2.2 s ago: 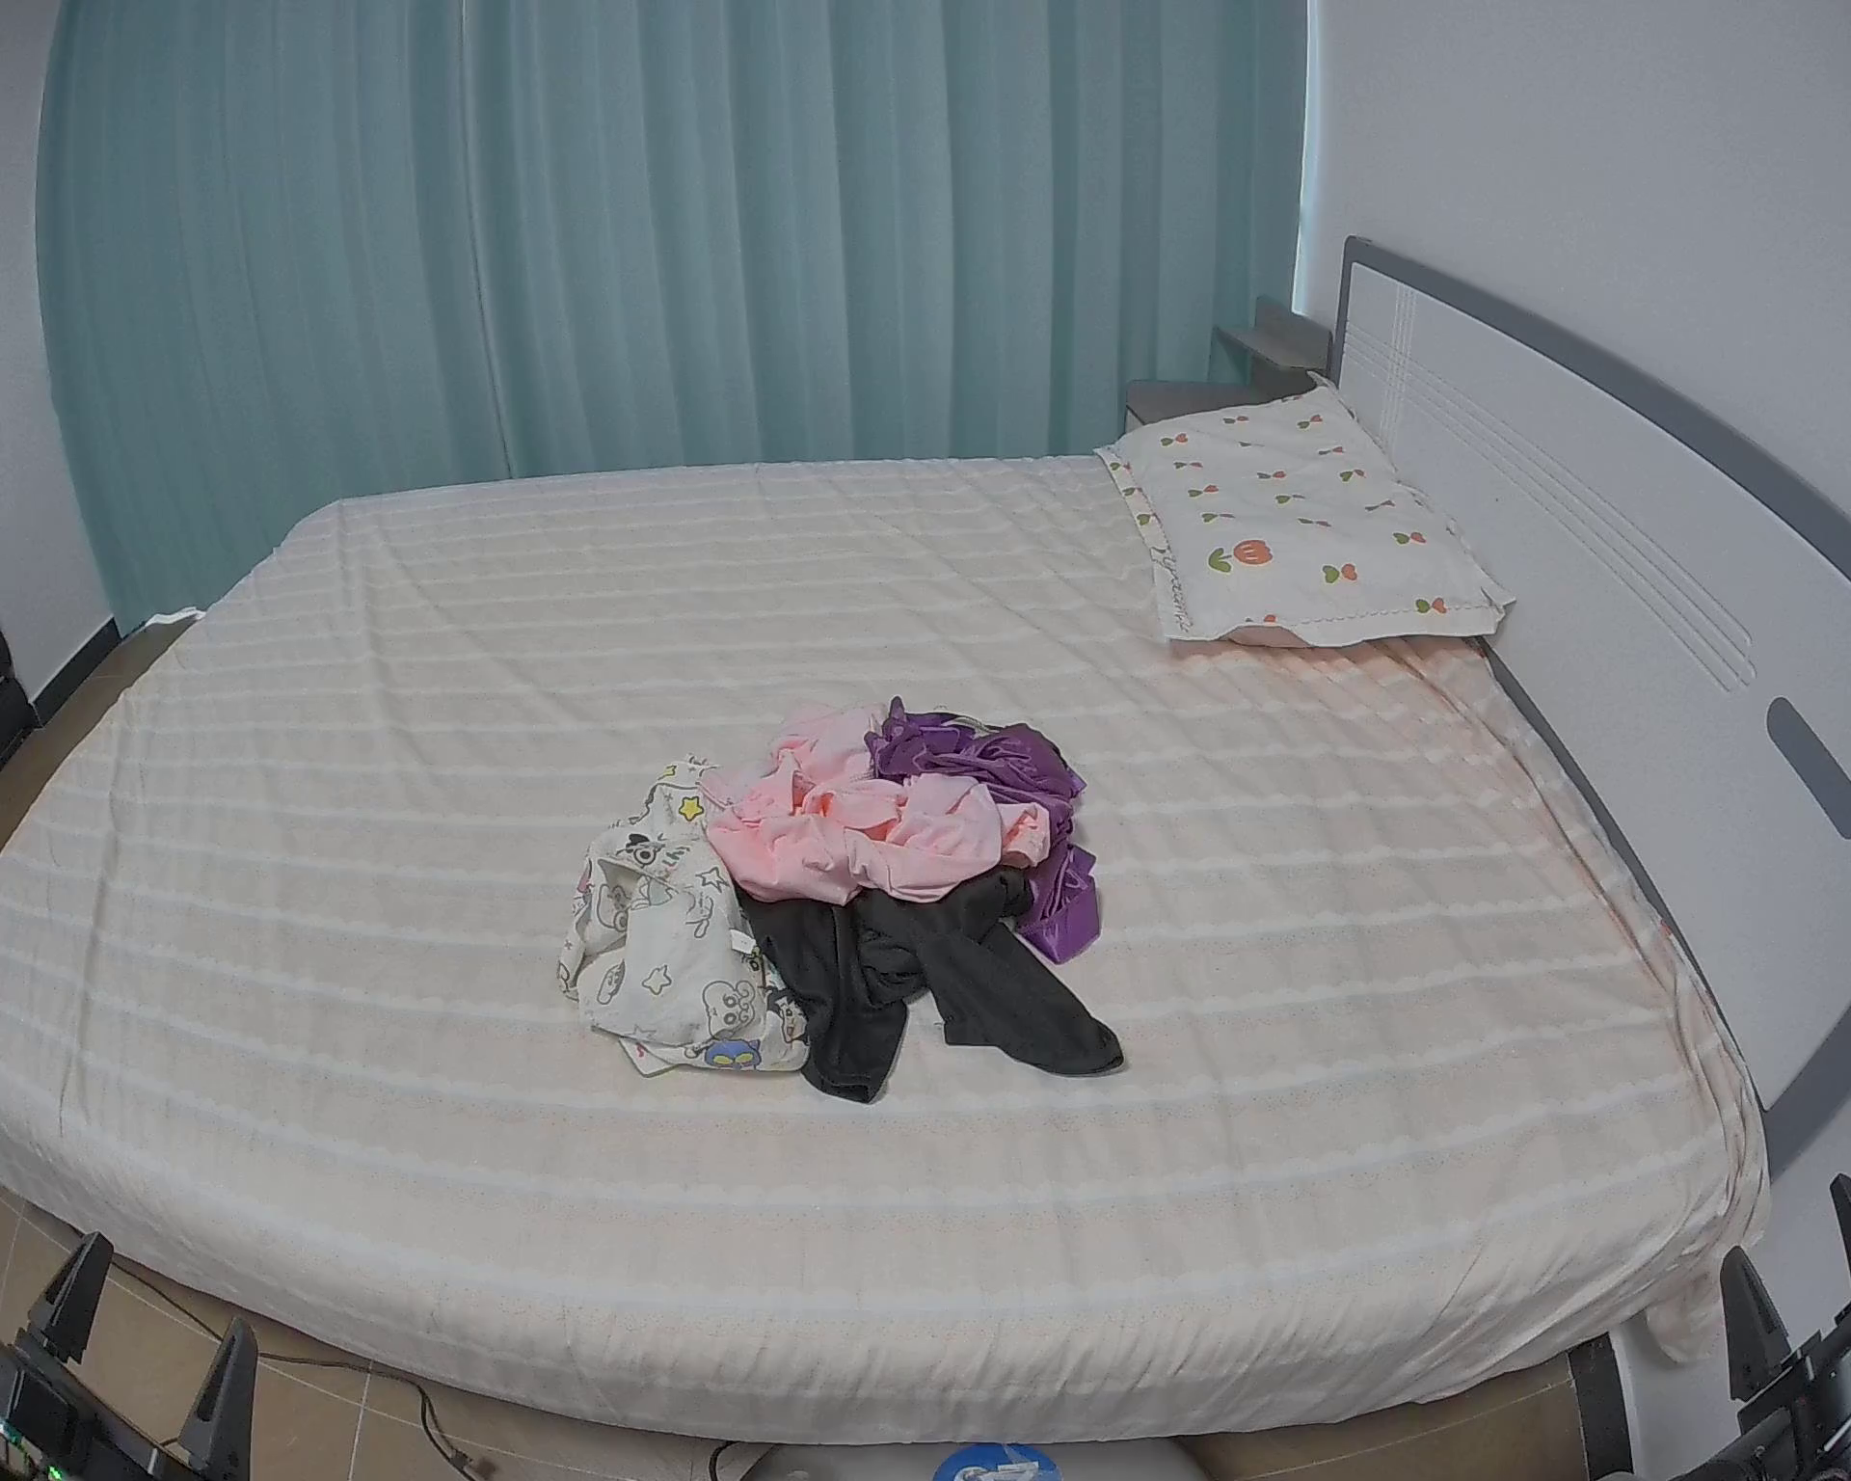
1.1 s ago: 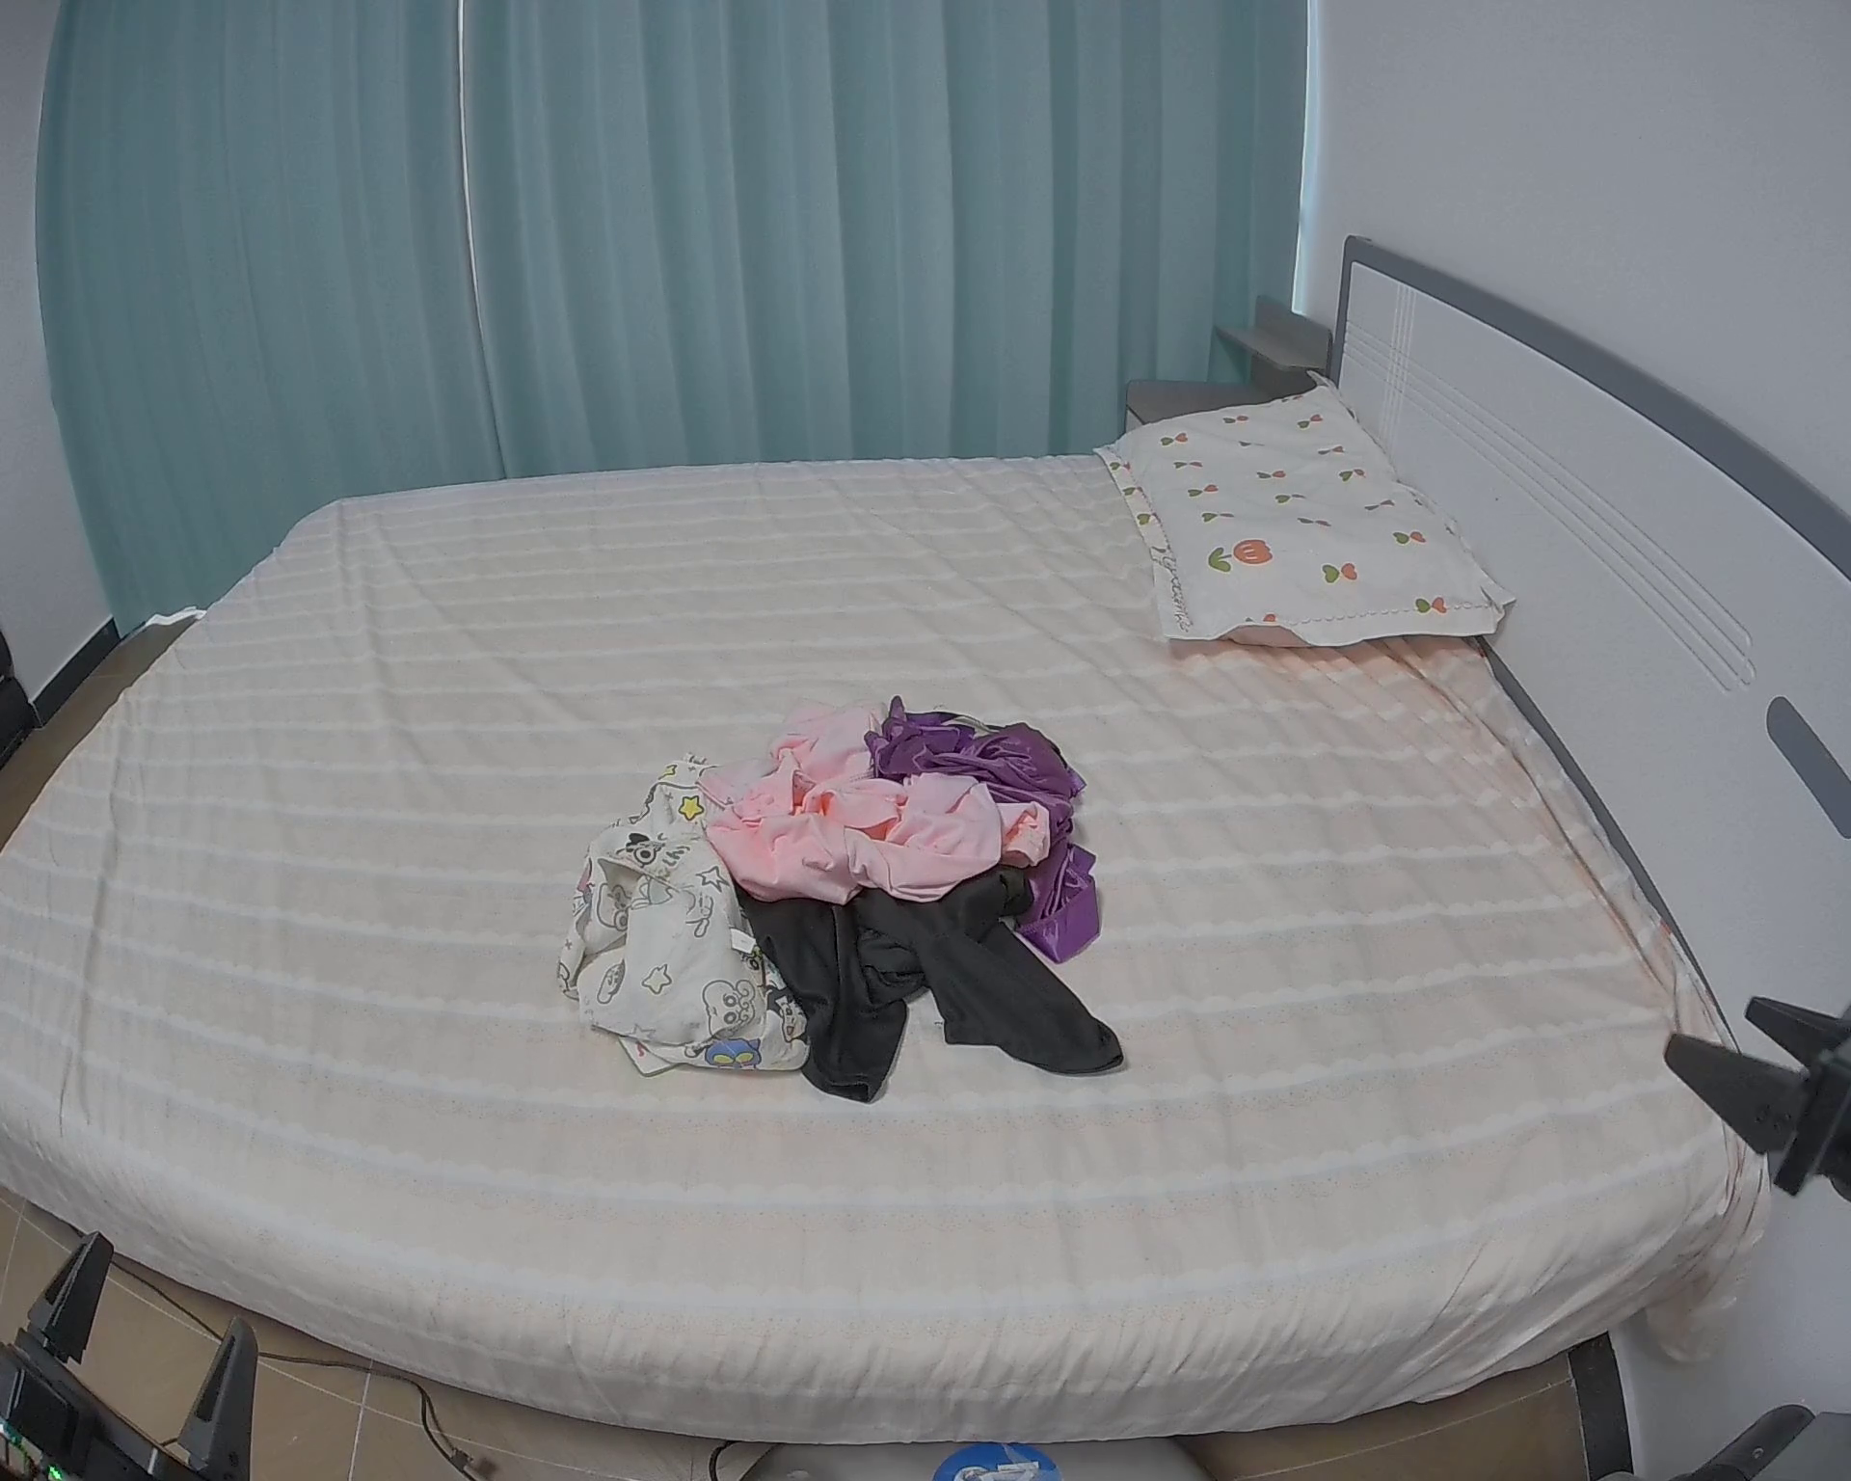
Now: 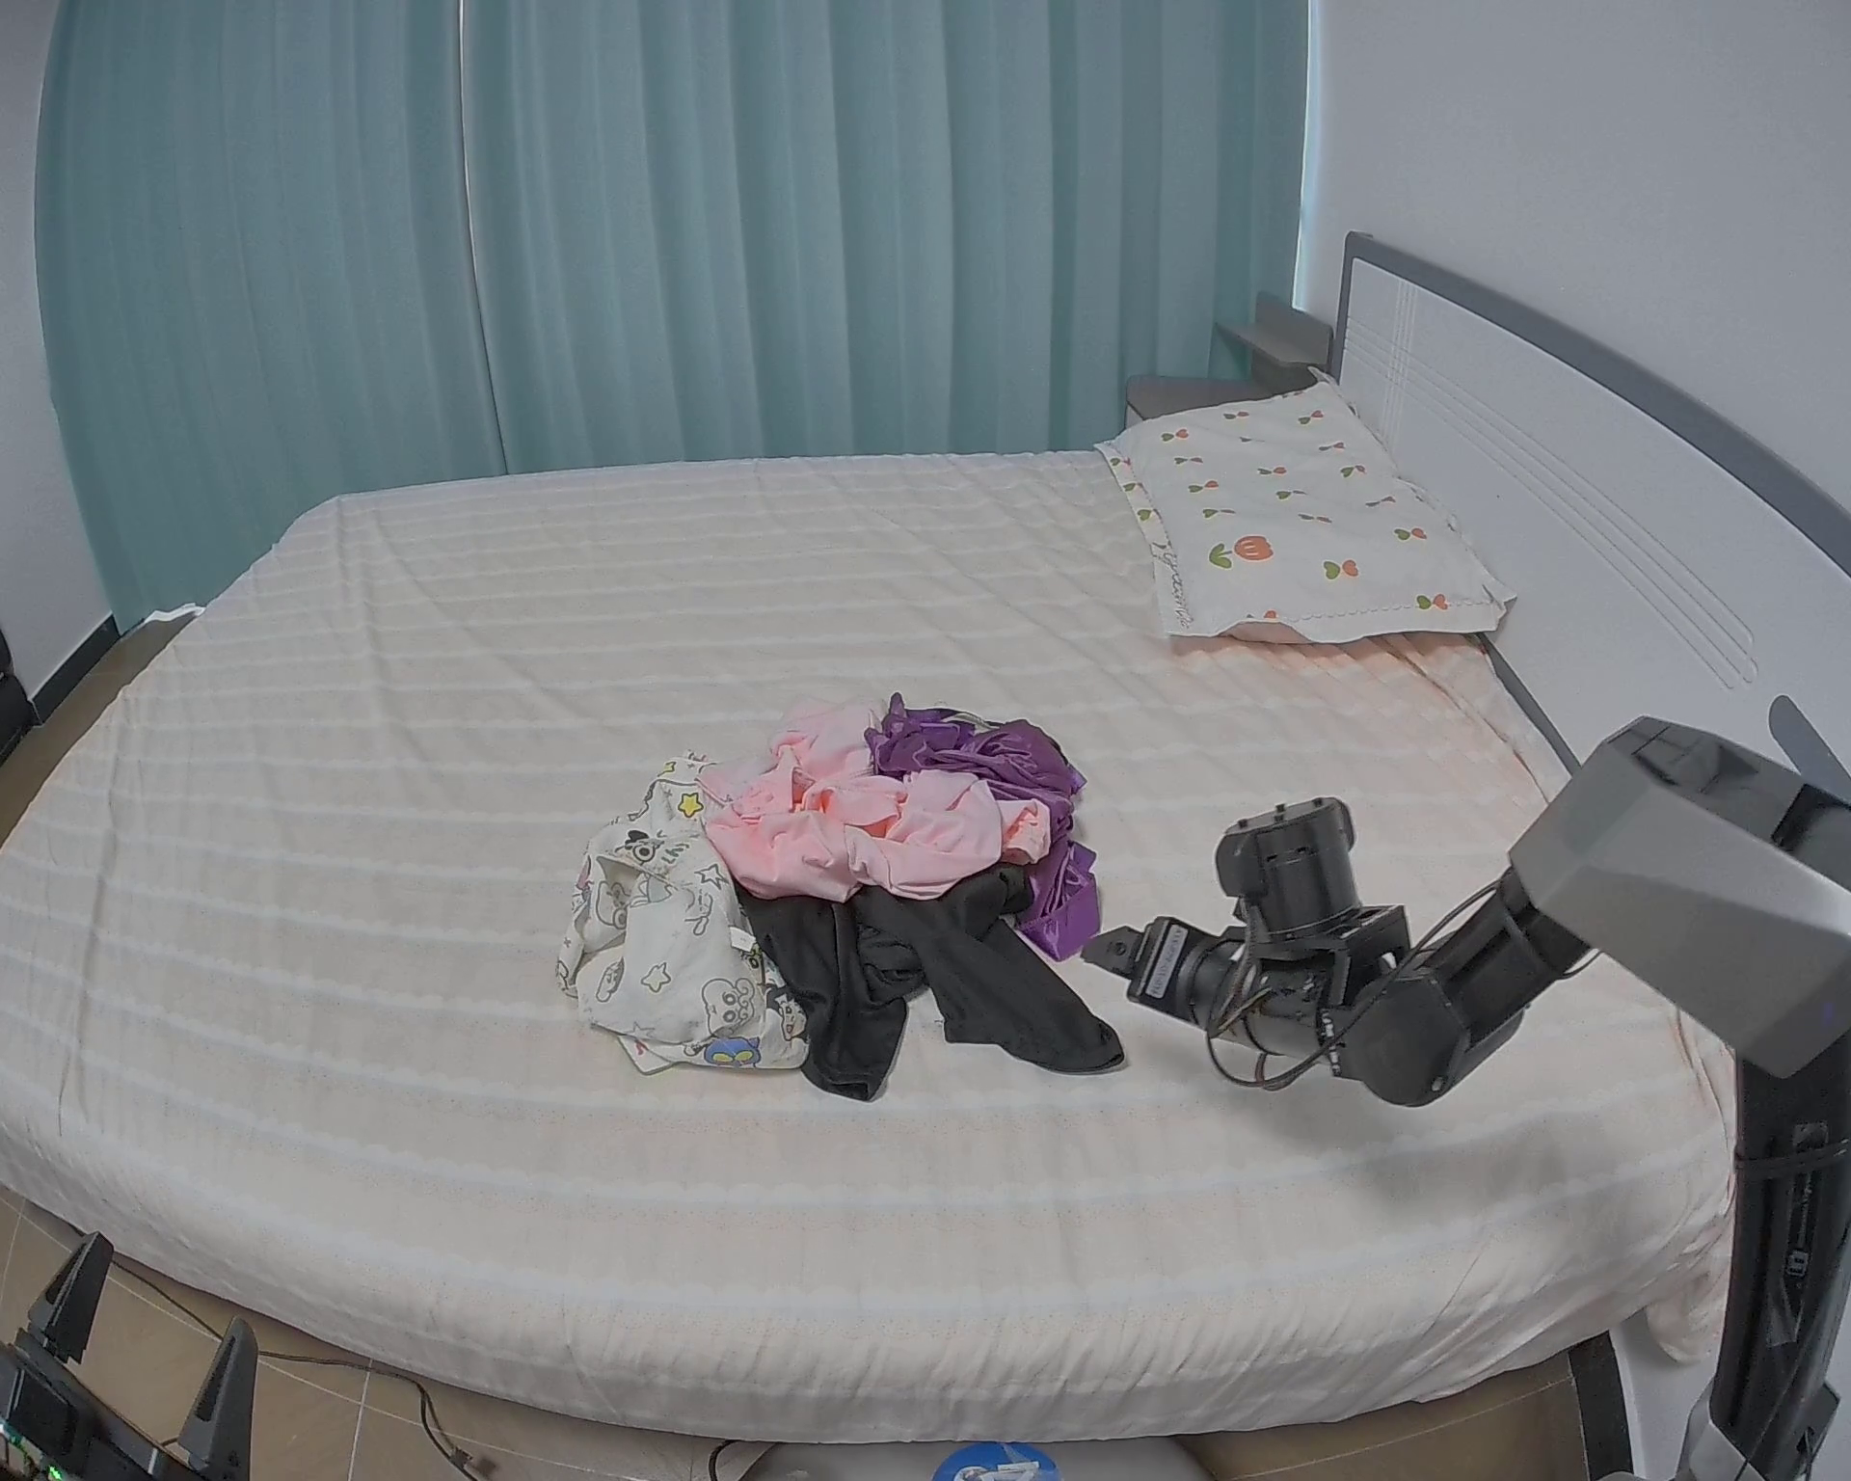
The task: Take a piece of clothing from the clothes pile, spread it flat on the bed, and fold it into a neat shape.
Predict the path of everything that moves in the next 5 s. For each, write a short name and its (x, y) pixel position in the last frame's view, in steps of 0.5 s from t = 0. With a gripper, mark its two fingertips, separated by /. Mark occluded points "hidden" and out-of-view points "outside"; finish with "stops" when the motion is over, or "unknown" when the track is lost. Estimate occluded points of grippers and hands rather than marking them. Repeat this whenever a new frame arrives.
black T-shirt: (914, 966) (912, 965) (910, 964) (909, 964) (915, 966) (917, 965) (919, 963) (923, 963) (923, 963) (929, 961) (960, 952)
robot's left gripper: (105, 1239)/(241, 1322) (105, 1239)/(241, 1322) (105, 1238)/(242, 1323) (60, 1189)/(183, 1278) (191, 1100)/(311, 1156) (464, 1076)/(605, 1066) (750, 1111)/(889, 1077) (809, 1094)/(935, 1056) (813, 1070)/(924, 1036) (819, 1069)/(826, 1067) (758, 895)/(765, 890)
robot's right gripper: (1082, 943)/(1195, 992) (1018, 961)/(1127, 1003) (1023, 1013)/(1044, 1020) (1072, 1031)/(1077, 1034) (1098, 1029)/(1104, 1032) (1108, 1018)/(1113, 1022) (1127, 993)/(1132, 997) (1137, 973)/(1142, 977) (1137, 962)/(1141, 966) (1140, 962)/(1145, 966) (1189, 828)/(1193, 832)

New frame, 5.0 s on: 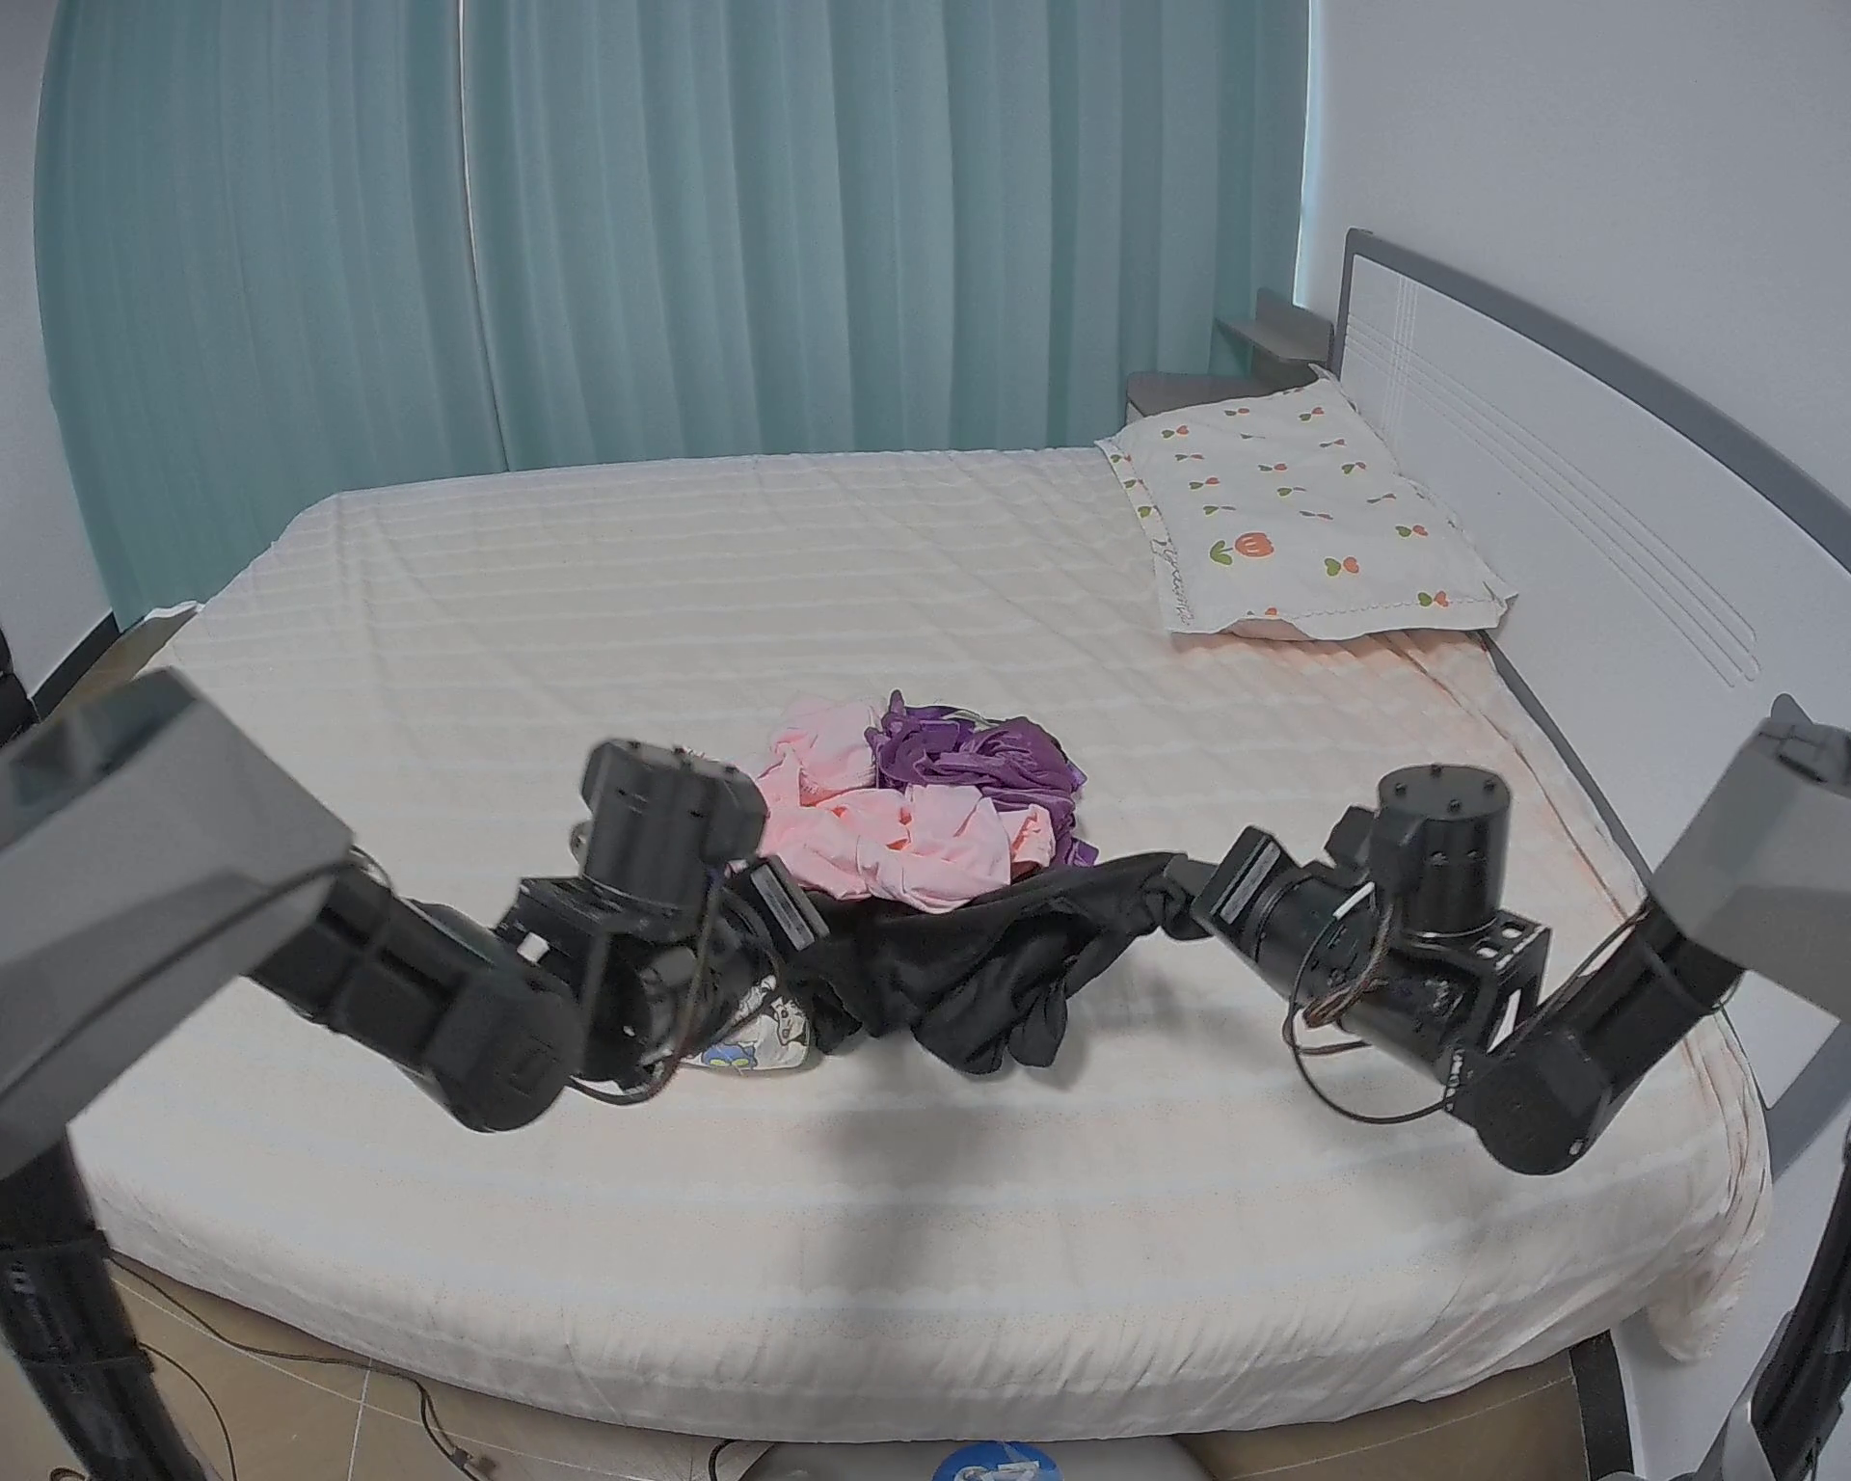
black T-shirt: (960, 952) (978, 905) (946, 998) (928, 986) (925, 975) (956, 969) (986, 963) (990, 962) (980, 960) (980, 954) (980, 980)
robot's left gripper: (758, 895)/(765, 890) (582, 647)/(589, 639) (606, 814)/(613, 807) (621, 880)/(628, 873) (579, 850)/(586, 844) (554, 828)/(560, 820) (547, 808)/(553, 800) (526, 779)/(531, 771) (507, 776)/(512, 768) (494, 781)/(499, 773) (488, 798)/(493, 789)
robot's right gripper: (1189, 828)/(1193, 832) (1332, 518)/(1334, 525) (1216, 700)/(1220, 705) (1205, 726)/(1209, 731) (1203, 709)/(1207, 714) (1201, 667)/(1205, 673) (1154, 648)/(1158, 653) (1139, 609)/(1143, 614) (1116, 608)/(1121, 613) stops

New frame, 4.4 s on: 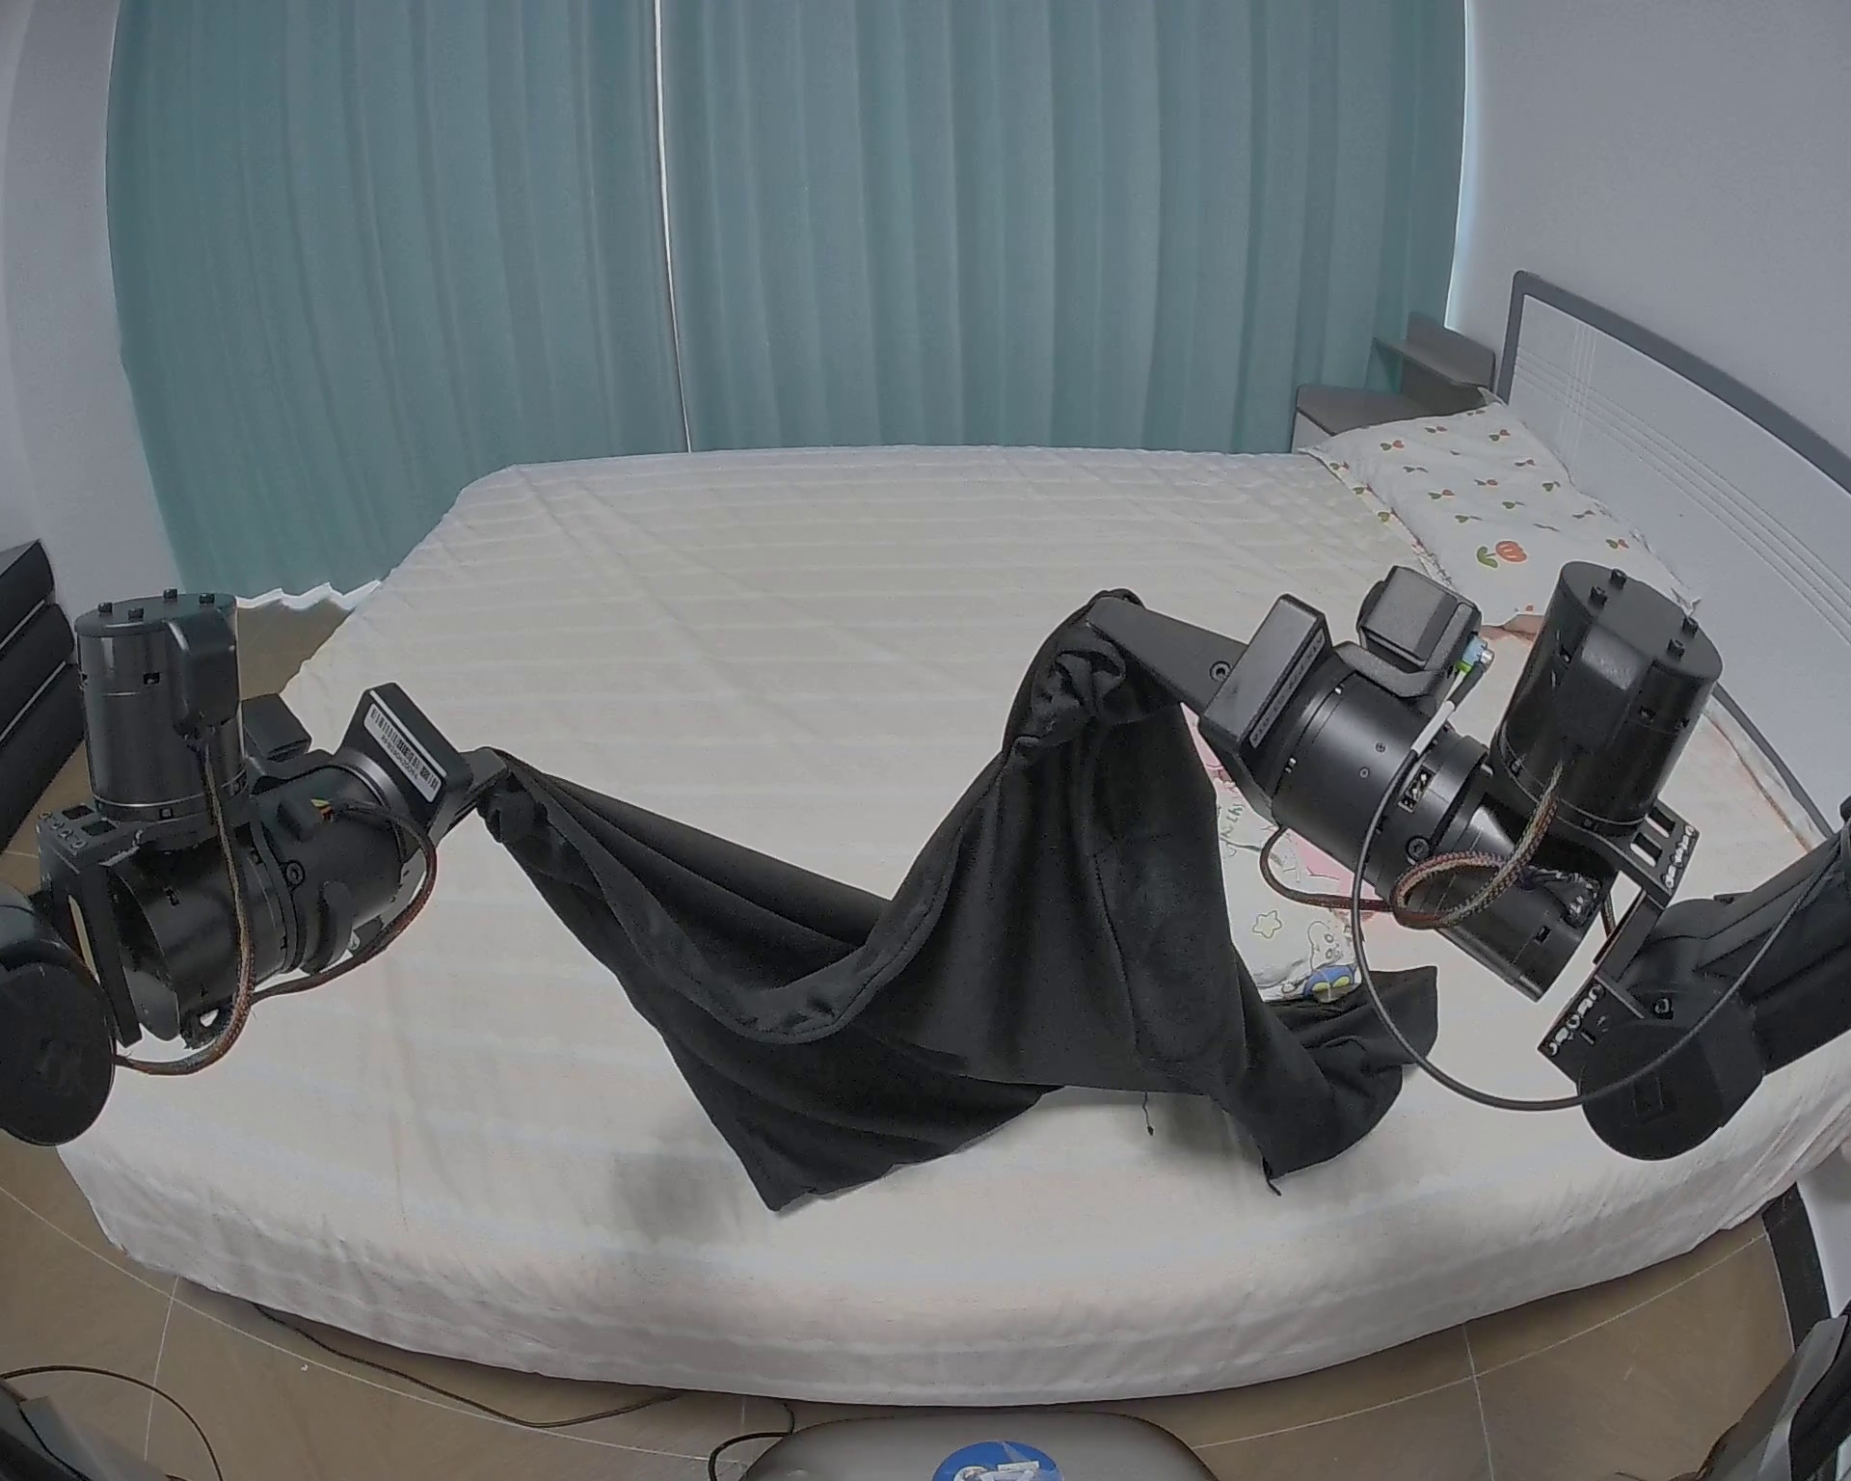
black T-shirt: (980, 949) (980, 974) (984, 995) (1005, 978) (1030, 901) (1016, 874) (1006, 949) (997, 1025) (989, 1090) (988, 1118) (987, 1146)
robot's left gripper: (496, 778)/(500, 770) (489, 792)/(494, 784) (511, 863)/(516, 855) (504, 876)/(509, 868) (436, 729)/(440, 718) (504, 686)/(508, 676) (595, 698)/(599, 689) (642, 744)/(646, 737) (655, 800)/(680, 758) (605, 845)/(667, 739) (581, 974)/(647, 862)
robot's right gripper: (1109, 602)/(1114, 608) (1109, 611)/(1113, 616) (1171, 688)/(1175, 693) (1270, 709)/(1273, 714) (1559, 220)/(1556, 231) (1385, 210)/(1387, 219) (1295, 385)/(1298, 391) (1240, 524)/(1244, 529) (1189, 612)/(1230, 661) (1198, 783)/(1284, 842) (1158, 907)/(1258, 938)

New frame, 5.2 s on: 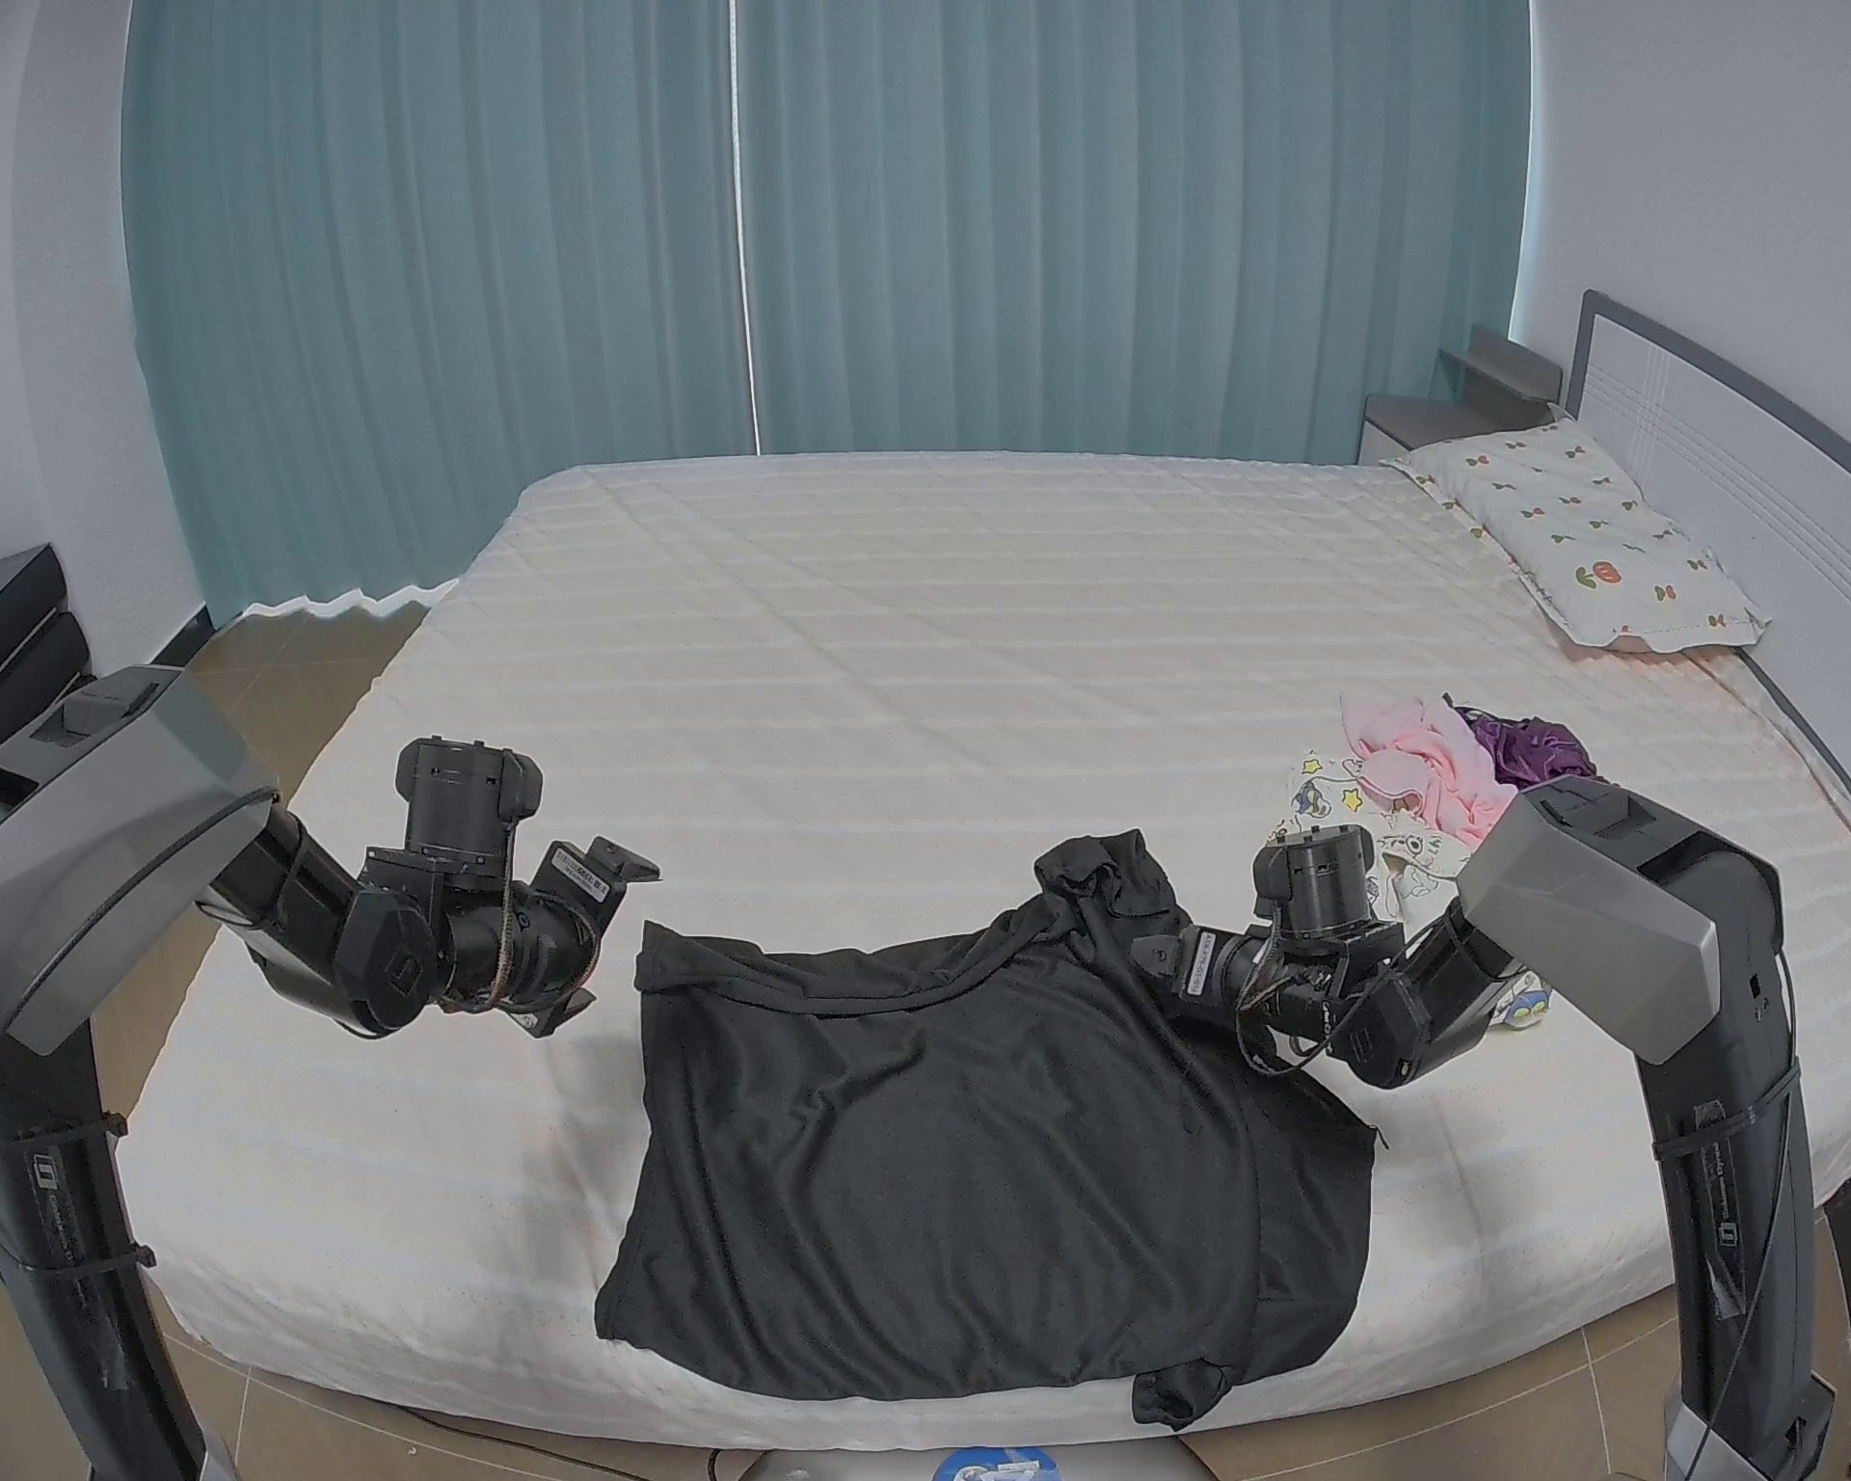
black T-shirt: (986, 1157) (993, 1143) (1000, 1128) (1004, 1119) (999, 1100) (992, 1066) (992, 1057) (991, 1051) (990, 1046) (995, 1050) (1005, 1058)
robot's left gripper: (591, 989)/(652, 871) (597, 1013)/(653, 893) (604, 1030)/(660, 912) (600, 1045)/(656, 928) (596, 1122)/(670, 1018) (562, 1240)/(671, 1178) (591, 1238)/(700, 1200) (611, 1191)/(617, 1187) (598, 1170)/(604, 1166) (592, 1170)/(598, 1166) (582, 1195)/(588, 1191)
robot's right gripper: (1143, 944)/(1247, 965) (1212, 953)/(1218, 954) (1305, 864)/(1309, 866) (1275, 828)/(1363, 873) (1304, 994)/(1397, 1040) (1314, 1085)/(1410, 1125) (1300, 1123)/(1398, 1159) (1253, 1165)/(1356, 1190) (1298, 1185)/(1304, 1186) (1399, 1179)/(1404, 1179) (1447, 1159)/(1452, 1160)

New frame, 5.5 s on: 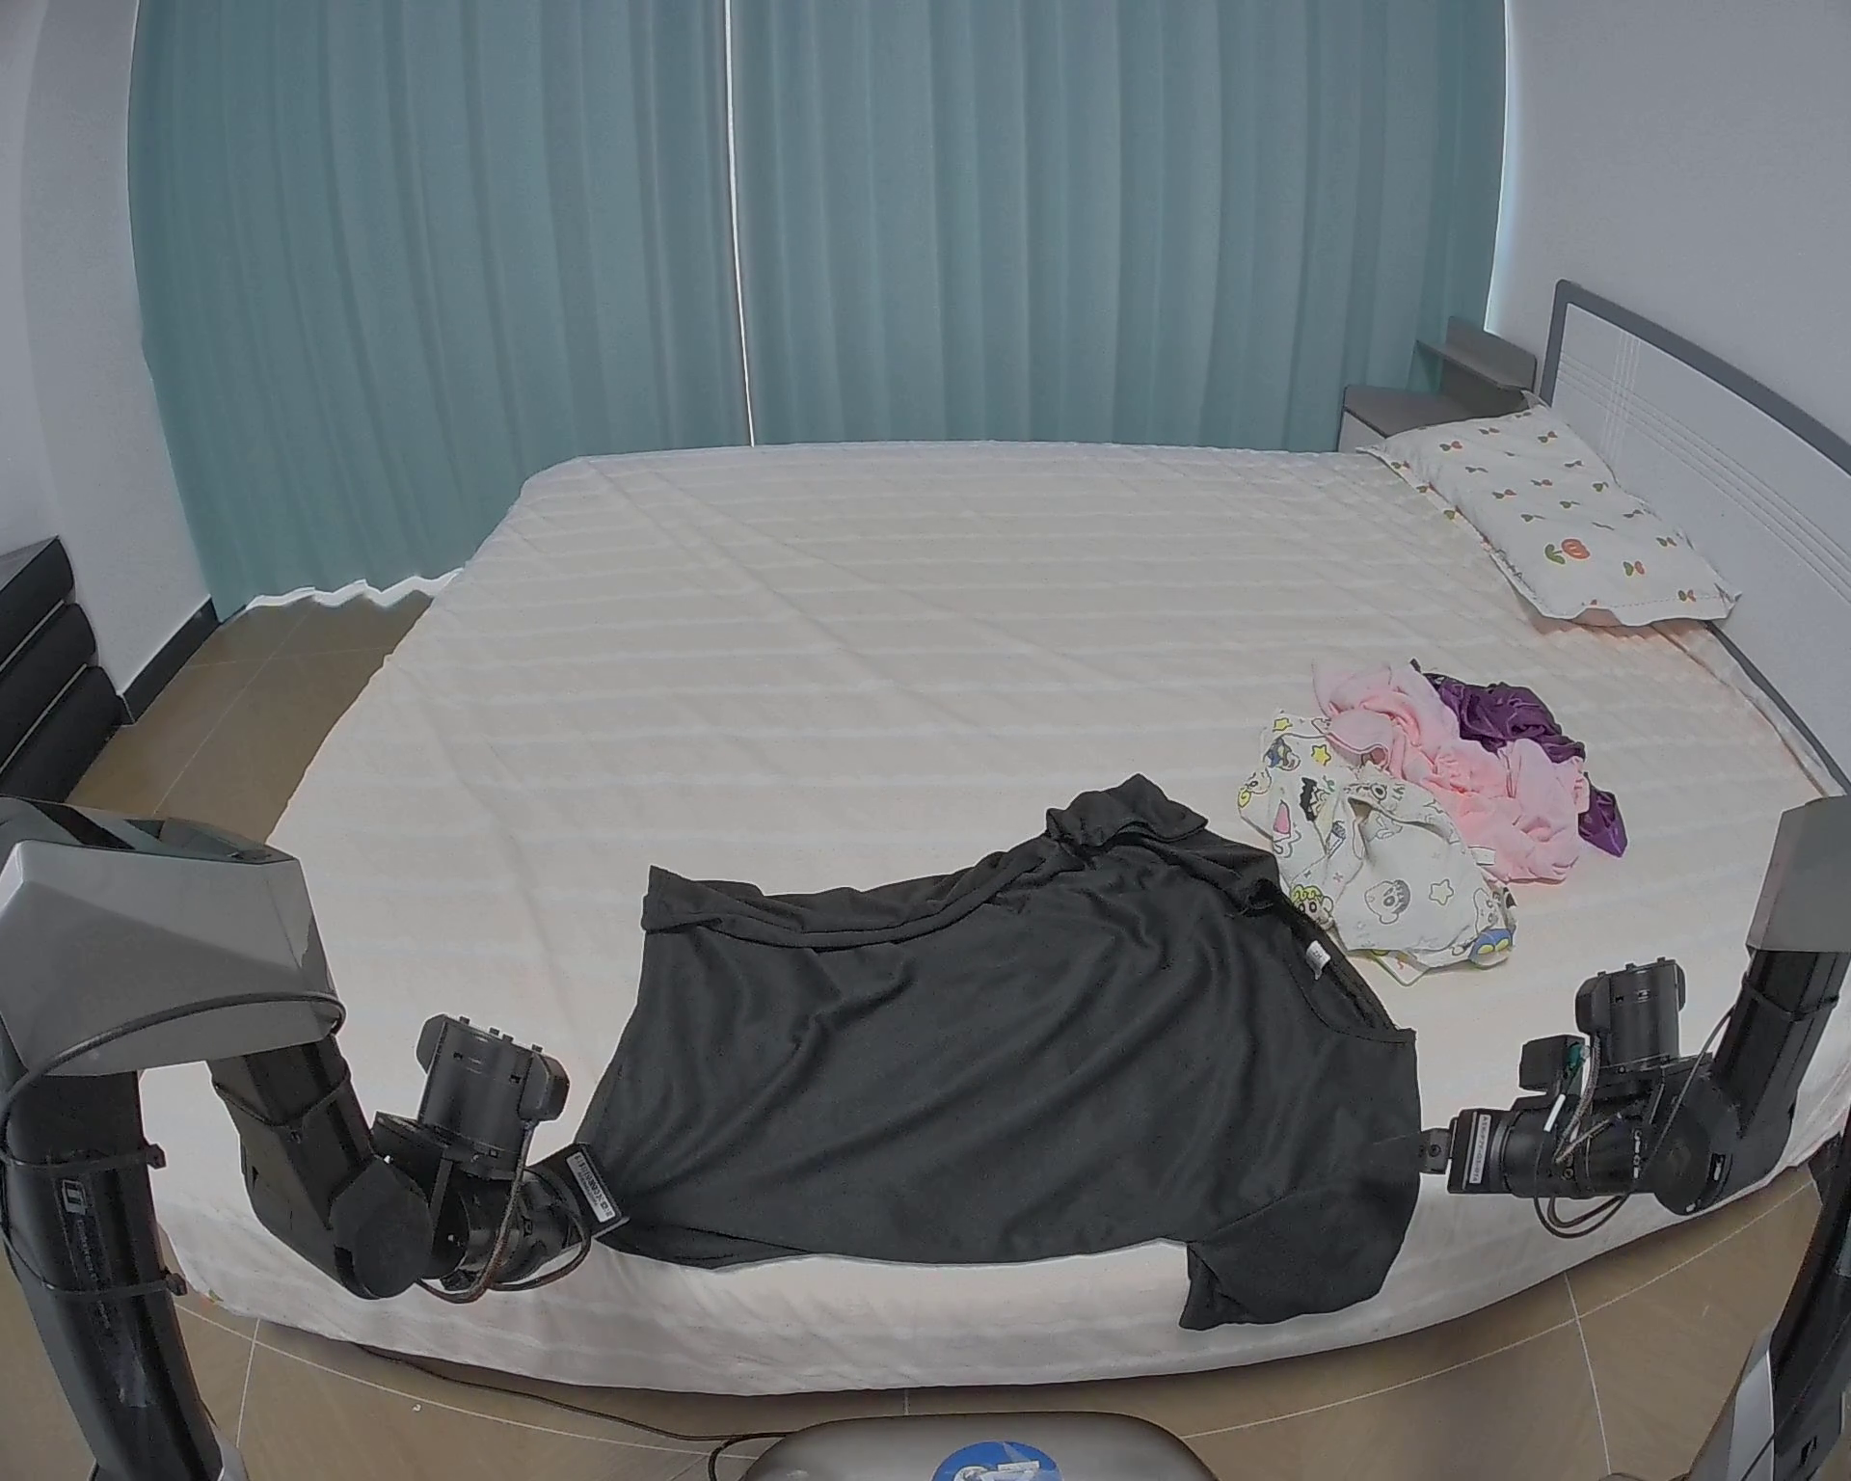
robot's left gripper: (589, 1213)/(595, 1210) (592, 1209)/(598, 1206) (590, 1190)/(596, 1187) (586, 1160)/(592, 1156) (585, 1165)/(590, 1161) (584, 1170)/(590, 1166) (579, 1212)/(585, 1209) (538, 1249)/(628, 1209) (549, 1169)/(650, 1093) stops
robot's right gripper: (1374, 1141)/(1465, 1149) (1370, 1132)/(1409, 1137) (1377, 1033)/(1382, 1034) (1330, 986)/(1384, 1005) (1349, 1064)/(1433, 1095) (1342, 1163)/(1354, 1165) (1425, 1212)/(1430, 1212) (1385, 1190)/(1480, 1200) (1370, 1022)/(1453, 1069) (1314, 982)/(1400, 1028) (1297, 989)/(1384, 1035)

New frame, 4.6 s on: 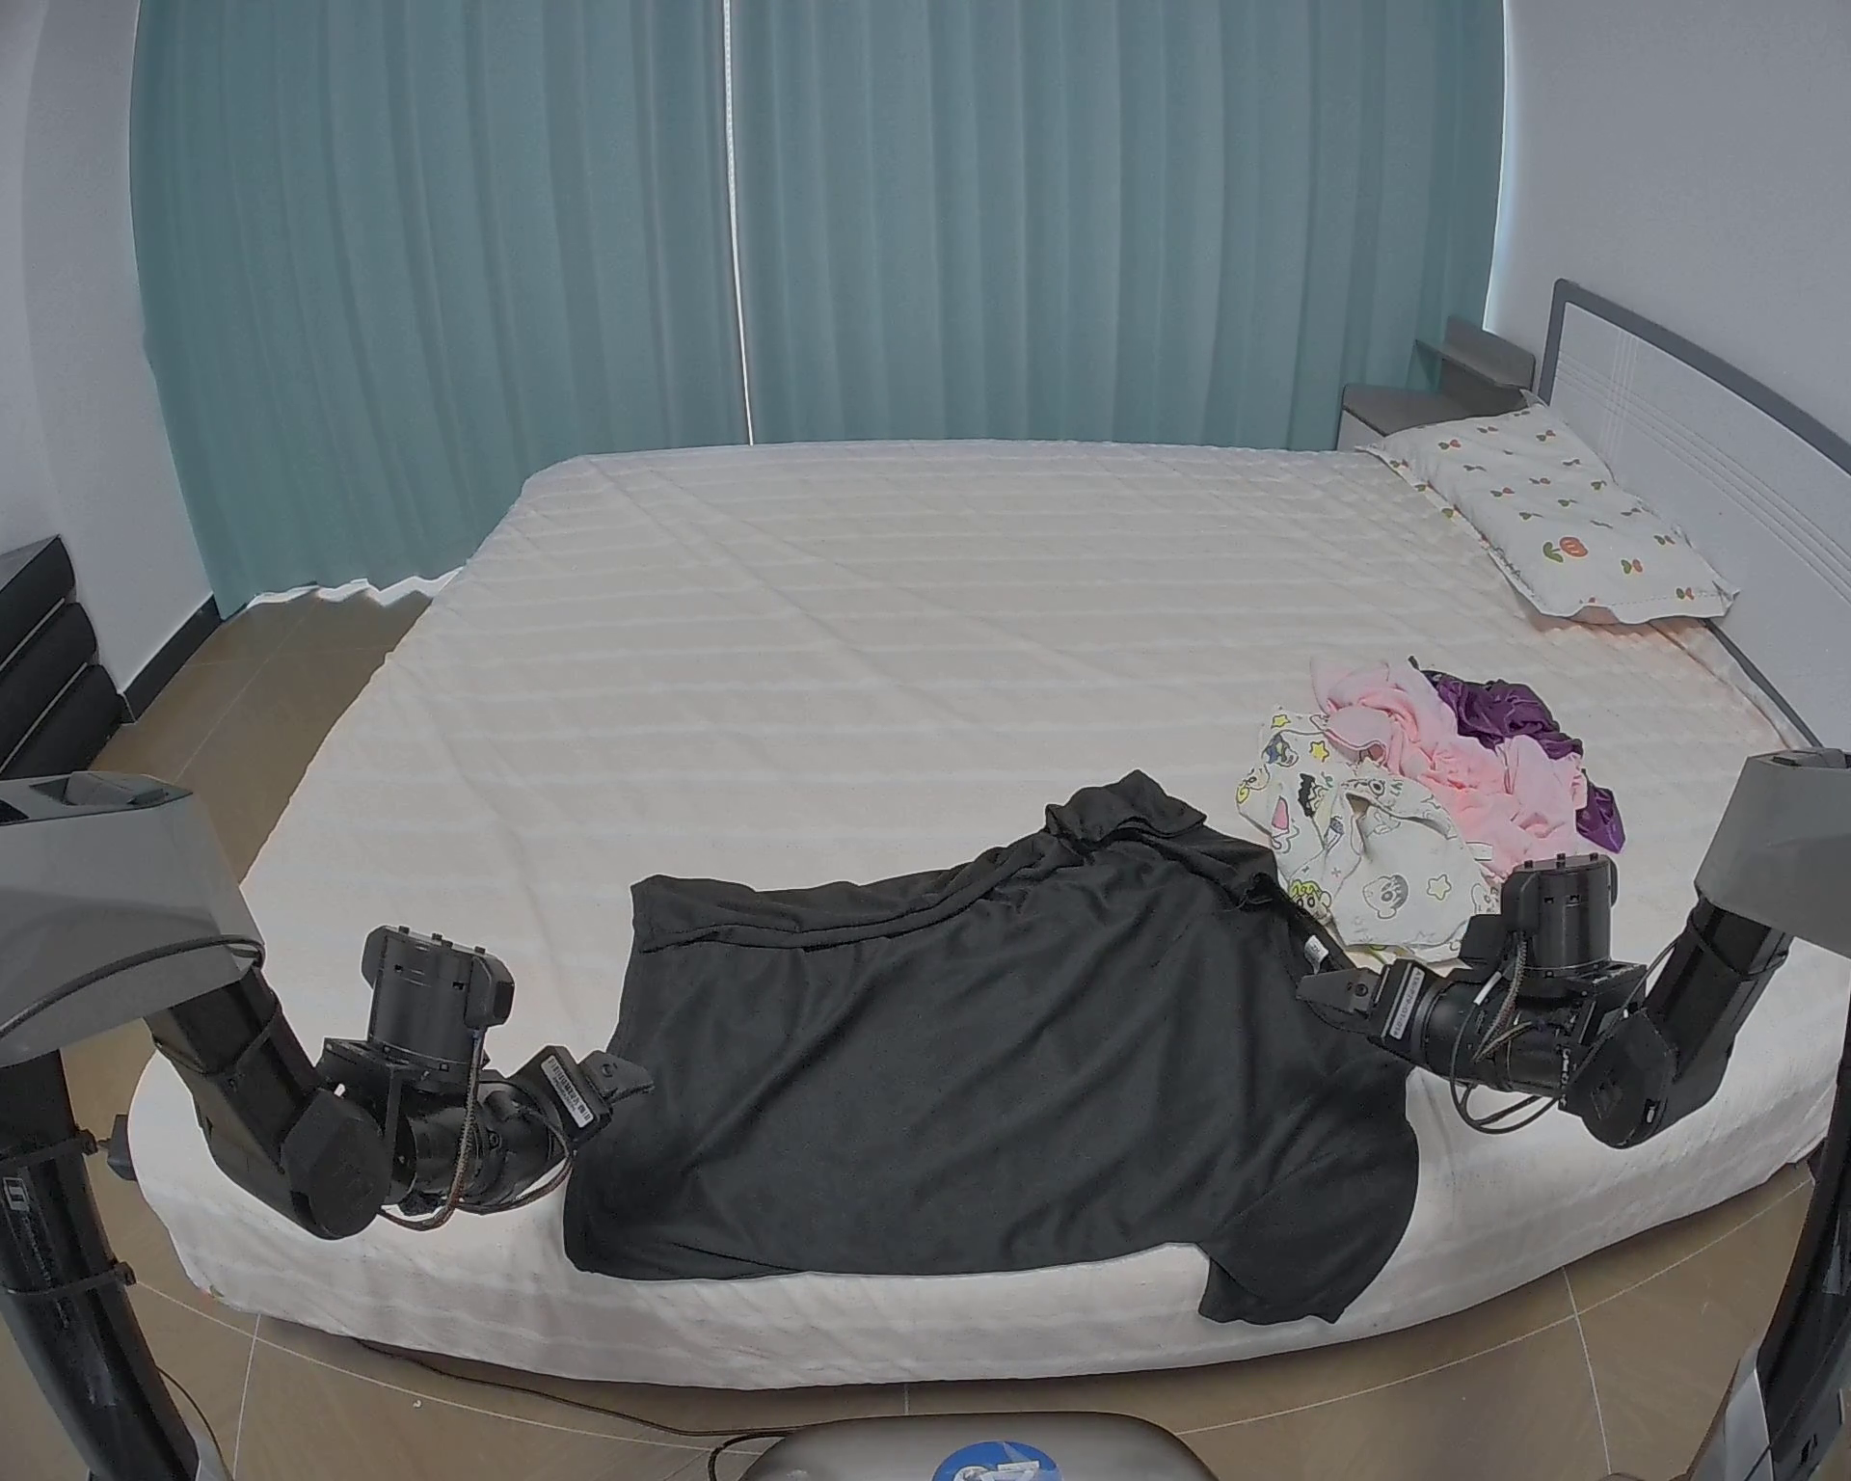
black T-shirt: (1009, 1073) (1009, 1073) (1009, 1073) (1009, 1073) (1006, 1072) (990, 1067) (980, 1062) (982, 1058) (983, 1056) (976, 1058) (977, 1117)

